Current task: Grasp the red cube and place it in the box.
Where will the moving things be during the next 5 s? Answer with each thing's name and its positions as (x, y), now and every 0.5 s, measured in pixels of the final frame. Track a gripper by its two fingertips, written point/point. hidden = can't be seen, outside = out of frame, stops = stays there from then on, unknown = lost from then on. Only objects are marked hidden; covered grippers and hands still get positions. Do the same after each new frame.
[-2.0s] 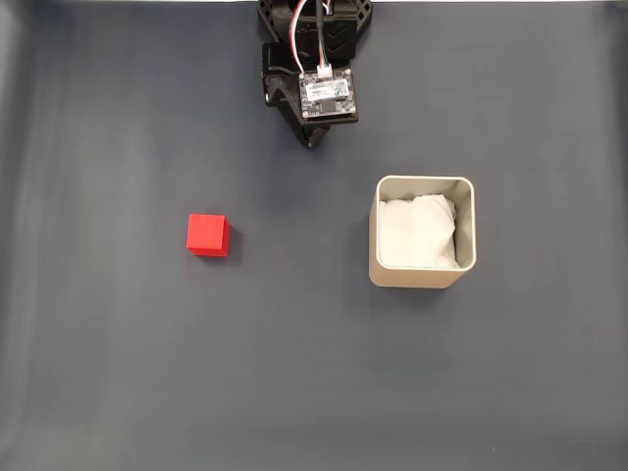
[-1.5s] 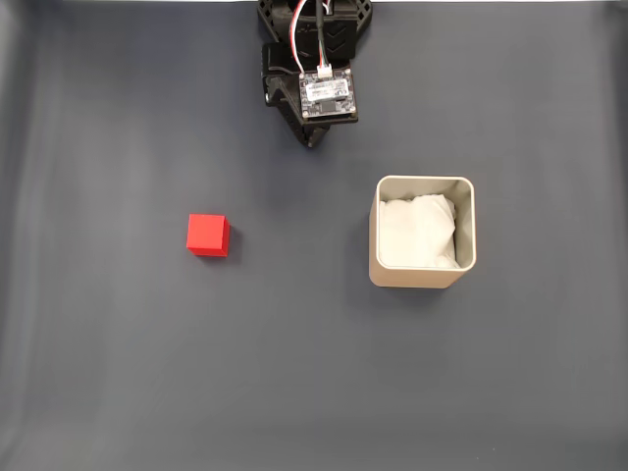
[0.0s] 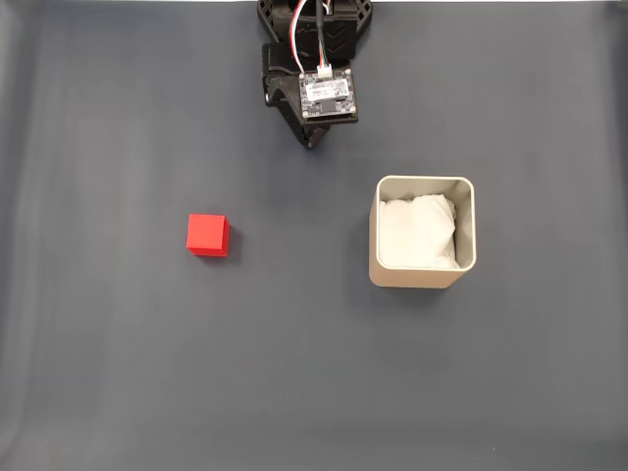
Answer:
black robot gripper: (306, 148)/(311, 149) (304, 162)/(310, 163) (302, 175)/(309, 176) (296, 188)/(305, 189) (245, 197)/(254, 199) (186, 203)/(205, 209) (153, 200)/(209, 218) (168, 203)/(236, 217) (176, 215)/(256, 227) (179, 229)/(263, 239) (180, 235)/(264, 245)

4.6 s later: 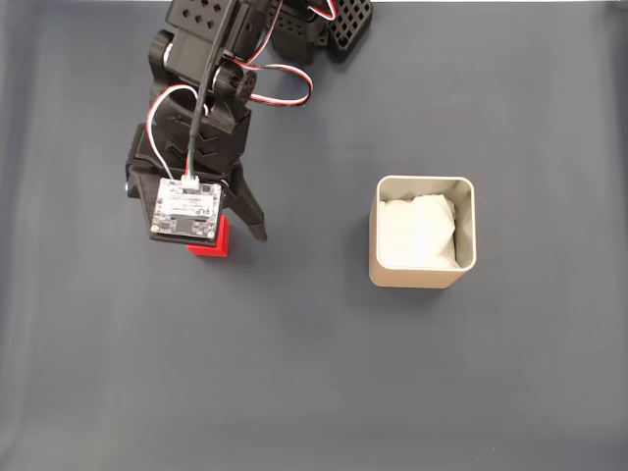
red cube: (208, 235) (208, 235) (208, 235) (212, 234) (217, 233) (252, 220) (299, 194) (357, 181) (411, 180) (417, 201) (424, 212)
black robot gripper: (180, 231)/(264, 241) (181, 235)/(264, 246) (186, 235)/(267, 245) (192, 234)/(255, 242) (197, 233)/(243, 239) (231, 221)/(273, 221) (275, 196)/(325, 193) (334, 190)/(381, 175) (391, 192)/(432, 169) (396, 216)/(437, 189) (402, 227)/(443, 200)

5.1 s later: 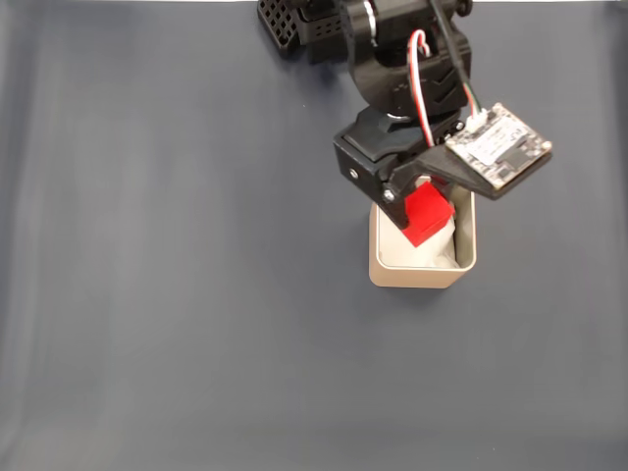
red cube: (425, 214) (416, 218) (407, 223) (401, 226) stops
black robot gripper: (403, 229)/(444, 201) (403, 225)/(452, 191) (403, 222)/(460, 181) (404, 222)/(465, 176) (388, 233)/(434, 201) (347, 226)/(368, 222) (312, 197)/(326, 196) (277, 168)/(285, 170) (286, 169)/(294, 170) (299, 166)/(306, 167) (306, 148)/(311, 150)

